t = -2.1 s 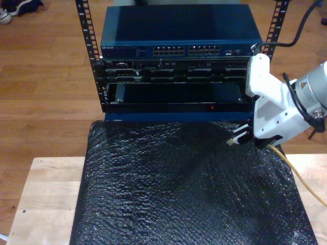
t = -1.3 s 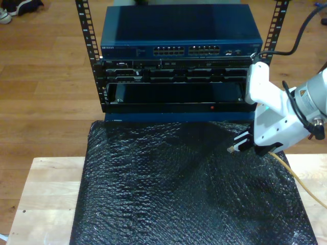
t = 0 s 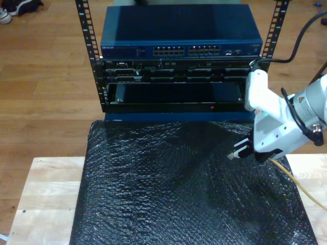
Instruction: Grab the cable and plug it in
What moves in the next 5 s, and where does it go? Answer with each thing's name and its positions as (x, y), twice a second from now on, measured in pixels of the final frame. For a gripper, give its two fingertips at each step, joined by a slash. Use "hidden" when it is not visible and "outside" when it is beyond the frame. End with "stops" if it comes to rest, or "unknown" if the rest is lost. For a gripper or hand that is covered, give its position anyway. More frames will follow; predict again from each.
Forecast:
yellow ethernet cable: (283, 169) (280, 172) (277, 173) (275, 169) (275, 163) (277, 154) (281, 147) (286, 145) (286, 144) (284, 142) (284, 140)
robot's right gripper: (242, 155)/(242, 151) (241, 151)/(241, 147) (233, 147)/(234, 143) (224, 132)/(225, 128) (231, 118)/(232, 114) (232, 101)/(233, 97) (235, 90)/(235, 85) (232, 85)/(232, 81) (232, 77)/(232, 73) (229, 78)/(229, 74) (228, 75)/(228, 71)

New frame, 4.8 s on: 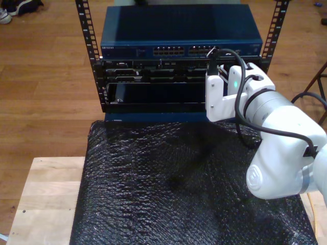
yellow ethernet cable: (284, 141) (283, 138) (283, 137) (280, 135) (277, 134) (277, 134) (275, 133) (273, 133) (271, 134) stops
robot's right gripper: (228, 74)/(229, 70) (228, 69)/(229, 65) (230, 70)/(230, 66) (227, 60)/(227, 57) (231, 69)/(232, 66) (232, 65)/(233, 63) (226, 58)/(227, 55) (226, 62)/(227, 59) (223, 62)/(224, 59) (222, 60)/(223, 57) (220, 57)/(221, 55)

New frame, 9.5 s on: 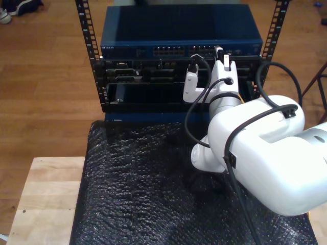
robot's right gripper: (221, 56)/(222, 53) (221, 56)/(222, 54) (220, 56)/(221, 53) (219, 55)/(220, 52) (220, 56)/(221, 53) (219, 54)/(220, 51) (219, 61)/(220, 54) (217, 72)/(219, 61) (219, 79)/(222, 61) (250, 84)/(252, 56) outside/(319, 77)

